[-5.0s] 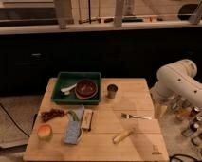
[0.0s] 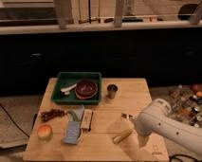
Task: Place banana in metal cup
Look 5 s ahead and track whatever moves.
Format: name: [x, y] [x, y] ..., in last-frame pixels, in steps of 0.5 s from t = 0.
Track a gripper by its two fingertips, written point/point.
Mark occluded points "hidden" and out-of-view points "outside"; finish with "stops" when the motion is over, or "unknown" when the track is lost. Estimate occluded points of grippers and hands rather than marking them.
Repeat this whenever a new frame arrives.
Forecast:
robot's right gripper: [142, 145]/[131, 121] [140, 146]/[130, 123] [138, 147]/[128, 125] [138, 147]/[128, 125] [139, 147]/[128, 126] [138, 148]/[127, 126] [138, 148]/[127, 127] [137, 149]/[126, 127] [137, 150]/[126, 128] [136, 150]/[125, 130] [135, 149]/[127, 133]

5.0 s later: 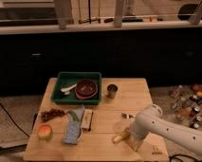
yellow banana: [122, 136] [122, 133] [122, 129] [122, 126] [122, 123] [122, 119] [122, 116] [122, 113] [122, 109] [122, 106] [122, 102]
robot's right gripper: [135, 149]/[127, 133] [133, 145]/[128, 136] [132, 142]/[131, 140] [135, 133]/[134, 131] [138, 134]/[133, 123] [134, 123]/[133, 120] [132, 120]/[131, 118] [131, 115]/[130, 112] [130, 111]/[129, 109] [130, 106]/[128, 104] [128, 102]/[126, 100]

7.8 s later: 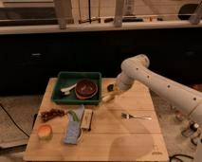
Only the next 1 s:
yellow banana: [111, 95] [112, 93] [111, 91]
robot's right gripper: [117, 94]/[117, 93] [119, 90]/[118, 89] [117, 87]/[116, 86]

